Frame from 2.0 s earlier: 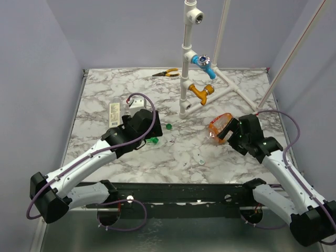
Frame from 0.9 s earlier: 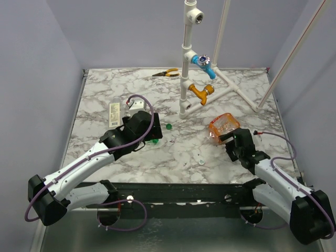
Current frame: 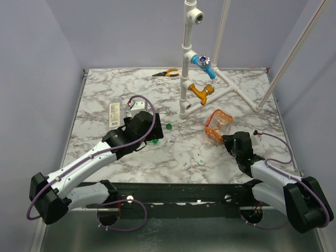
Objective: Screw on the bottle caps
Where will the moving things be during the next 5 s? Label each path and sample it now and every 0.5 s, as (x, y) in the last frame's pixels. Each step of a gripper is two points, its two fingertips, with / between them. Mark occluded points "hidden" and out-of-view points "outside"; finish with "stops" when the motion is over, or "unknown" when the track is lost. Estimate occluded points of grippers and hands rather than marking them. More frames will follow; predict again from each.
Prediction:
clear bottle with orange label: (218, 127) (213, 134) (210, 132) (206, 134) (202, 137) (198, 137) (198, 136) (198, 135) (193, 136) (179, 140) (167, 143)
robot's left gripper: (142, 131)/(161, 129) (149, 135)/(167, 132) (160, 130)/(178, 131) (177, 128)/(188, 145) (185, 134)/(189, 152) (185, 134)/(187, 151) (189, 130)/(190, 146) (193, 136)/(193, 143) (192, 133)/(195, 141) (169, 142)/(175, 148) (154, 144)/(161, 150)
robot's right gripper: (224, 136)/(225, 138) (223, 144)/(224, 144) (222, 136)/(223, 136) (220, 136)/(220, 137) (216, 135)/(217, 135) (214, 136)/(215, 136) (212, 137)/(213, 137) (212, 137)/(212, 137) (212, 124)/(224, 130) (213, 143)/(226, 148) (200, 159)/(210, 160)

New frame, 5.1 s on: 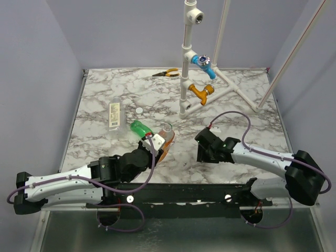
clear bottle with orange label: (163, 143) (165, 142) (167, 142) (173, 143) (177, 144) (180, 145) (181, 144) (184, 144) (186, 143) (187, 142) (187, 140)
robot's left gripper: (155, 145)/(161, 151) (156, 147)/(162, 152) (156, 146)/(163, 151) (165, 146)/(170, 152) (168, 147)/(172, 154) (171, 145)/(174, 153) (173, 145)/(177, 152) (176, 144)/(180, 152) (178, 143)/(182, 150) (179, 142)/(184, 149) (180, 142)/(185, 148)
robot's right gripper: (198, 158)/(208, 159) (199, 161)/(207, 162) (199, 161)/(204, 162) (197, 144)/(202, 145) (197, 132)/(202, 132) (192, 135)/(196, 135) (192, 135)/(196, 135) (193, 135)/(198, 135) (194, 136)/(198, 135) (194, 133)/(199, 133) (194, 132)/(199, 132)

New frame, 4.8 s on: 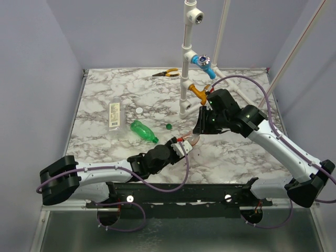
clear bottle with orange label: (187, 141) (187, 140) (186, 139) (184, 136) (183, 134) (182, 134) (181, 138) (181, 141) (183, 142) stops
white bottle cap with green mark: (195, 134) (194, 132) (192, 130) (190, 128) (189, 128) (194, 130) (196, 132) (198, 135) (201, 136) stops
robot's left gripper: (180, 142)/(185, 148) (180, 142)/(185, 148) (180, 140)/(185, 146) (180, 137)/(186, 143) (182, 135)/(187, 140) (179, 138)/(184, 143) (182, 141)/(187, 147) (182, 142)/(187, 149) (184, 143)/(188, 150) stops
robot's right gripper: (195, 132)/(199, 132) (193, 131)/(198, 131) (192, 128)/(196, 129) (189, 124)/(194, 124) (189, 131)/(194, 131) (195, 129)/(200, 129) (196, 128)/(200, 129) (198, 133)/(202, 134) (200, 134)/(205, 135) stops

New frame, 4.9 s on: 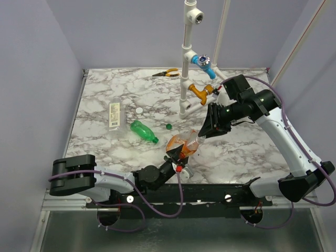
clear bottle with orange label: (184, 143) (182, 143) (183, 143) (183, 143) (183, 143) (185, 144) (187, 144) (189, 144) (190, 145) stops

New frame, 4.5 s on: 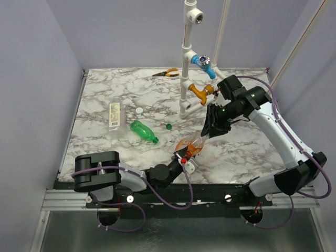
robot's right gripper: (202, 135)/(208, 137) (202, 134)/(208, 136) (202, 133)/(208, 135) (201, 133)/(209, 135) (198, 130)/(212, 133) (204, 126)/(215, 129) (205, 127)/(213, 129) (204, 126)/(210, 128) (204, 128)/(210, 130) (203, 130)/(209, 131) (202, 132)/(208, 134)

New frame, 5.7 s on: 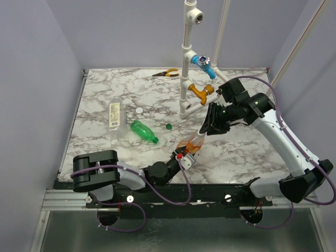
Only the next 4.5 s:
robot's right gripper: (202, 131)/(207, 133) (203, 131)/(208, 133) (203, 131)/(209, 132) (204, 131)/(210, 133) (204, 131)/(209, 133) (204, 131)/(209, 133) (202, 123)/(207, 125) (199, 123)/(210, 124) (197, 130)/(207, 128) (196, 131)/(205, 129)

